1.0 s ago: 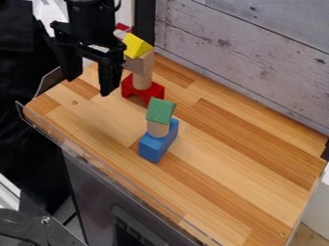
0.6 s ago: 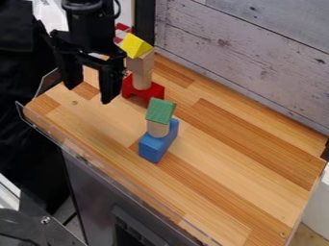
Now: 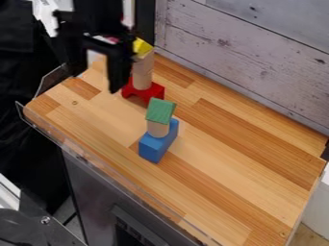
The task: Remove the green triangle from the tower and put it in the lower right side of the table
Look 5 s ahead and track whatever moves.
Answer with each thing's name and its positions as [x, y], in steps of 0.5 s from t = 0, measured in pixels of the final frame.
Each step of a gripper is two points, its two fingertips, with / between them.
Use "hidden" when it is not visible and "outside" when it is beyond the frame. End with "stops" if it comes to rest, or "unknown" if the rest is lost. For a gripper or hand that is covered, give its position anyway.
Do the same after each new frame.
green triangular block: [160, 110] [160, 110] [160, 110] [160, 110] [160, 110] [160, 111] [161, 112] [158, 111] [173, 119] [194, 129] [214, 139]
black robot gripper: [79, 72]/[115, 89] [115, 81]/[150, 97] [128, 84]/[162, 100] [136, 89]/[169, 104] [139, 97]/[172, 113] [140, 106]/[172, 121] [145, 115]/[172, 127] [145, 118]/[170, 128] [160, 125]/[185, 137] [179, 134]/[205, 148] [198, 144]/[225, 160]

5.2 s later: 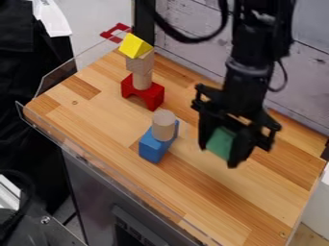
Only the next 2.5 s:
green triangular block: [223, 143] [230, 165] [237, 187] [240, 200] [241, 206] [236, 201]
black robot gripper: [205, 147]/[233, 164] [213, 168]/[240, 185] [220, 188]/[247, 205] [222, 195]/[252, 217] [220, 195]/[254, 223] [211, 149]/[251, 179]

